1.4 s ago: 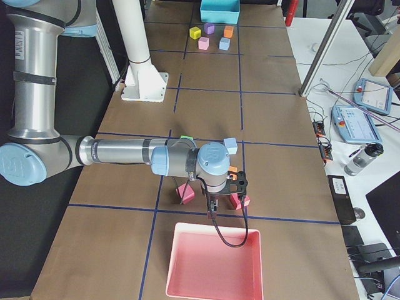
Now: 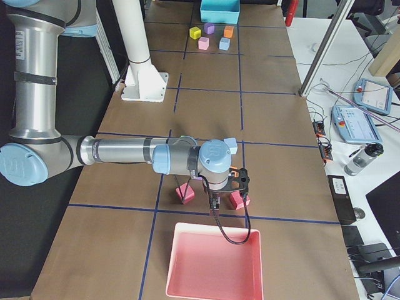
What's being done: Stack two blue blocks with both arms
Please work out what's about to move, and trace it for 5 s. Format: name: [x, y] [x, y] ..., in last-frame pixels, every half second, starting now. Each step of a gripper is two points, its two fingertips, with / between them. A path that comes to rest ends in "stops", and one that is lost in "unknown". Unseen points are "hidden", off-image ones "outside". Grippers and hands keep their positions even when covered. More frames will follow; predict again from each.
light blue block: [230, 146] [230, 146] [230, 146] [230, 146] [230, 146] [230, 146] [230, 146] [230, 146] [230, 146] [231, 144] [227, 125]
robot's right gripper: [215, 187]/[215, 210] [226, 170]/[230, 191] [233, 146]/[237, 164] [232, 131]/[235, 147] [231, 131]/[235, 146] [230, 133]/[235, 147] [230, 138]/[234, 152] [230, 137]/[233, 151] [229, 139]/[233, 152] [231, 140]/[233, 149] [232, 122]/[234, 131]

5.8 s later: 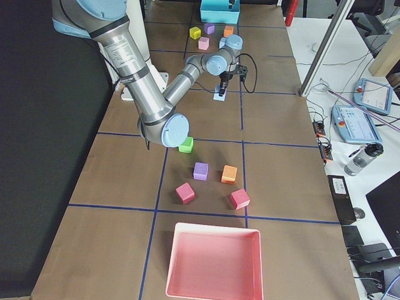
light blue block: [220, 93] [219, 90] [217, 87] stops
robot's left gripper: [231, 4]/[229, 9] [231, 5]/[229, 9] [231, 5]/[228, 9] [231, 4]/[228, 8] [231, 4]/[228, 8] [230, 7]/[227, 11] [226, 21]/[222, 25] [225, 27]/[221, 33] [227, 31]/[223, 37] [228, 34]/[224, 40] [226, 38]/[222, 43]
robot's right gripper: [222, 90]/[221, 97] [218, 78]/[217, 85] [218, 79]/[217, 84] [218, 81]/[217, 87] [218, 81]/[217, 88] [220, 76]/[218, 85] [221, 73]/[219, 83] [225, 79]/[224, 90] [233, 83]/[232, 95] [235, 86]/[236, 98] [236, 86]/[236, 99]

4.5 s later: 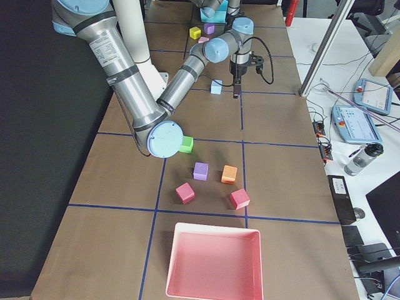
light blue block: hidden hidden hidden hidden [224, 44] [223, 48] [221, 53] [219, 63] [216, 72] [215, 77] [216, 77]
robot's left gripper: [227, 34]/[223, 39] [226, 37]/[222, 43] [224, 40]/[220, 45] [223, 42]/[220, 45] [223, 37]/[221, 40] [225, 36]/[223, 40] [218, 49]/[217, 53] [216, 61]/[215, 66] [213, 70]/[212, 75] [213, 74]/[212, 80] [214, 75]/[213, 80]
robot's right gripper: [235, 85]/[235, 98] [236, 86]/[236, 98] [237, 90]/[239, 103] [237, 100]/[240, 114] [236, 115]/[242, 130] [232, 134]/[239, 151] [229, 151]/[235, 170] [228, 156]/[233, 176] stops

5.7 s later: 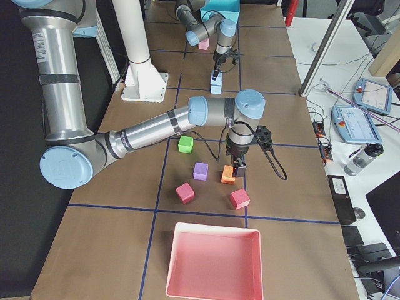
robot's left gripper: [214, 75]/[213, 80] [215, 74]/[213, 81] [215, 72]/[213, 81] [216, 71]/[214, 80] [214, 55]/[213, 63] [214, 30]/[211, 37] [222, 9]/[218, 16] outside outside outside outside
robot's right gripper: [229, 155]/[235, 175] [229, 155]/[235, 175] [229, 155]/[235, 175] [230, 155]/[236, 175] [229, 158]/[235, 178] [226, 164]/[231, 186] [223, 179]/[228, 201] [221, 185]/[225, 207] [219, 190]/[222, 213] stops

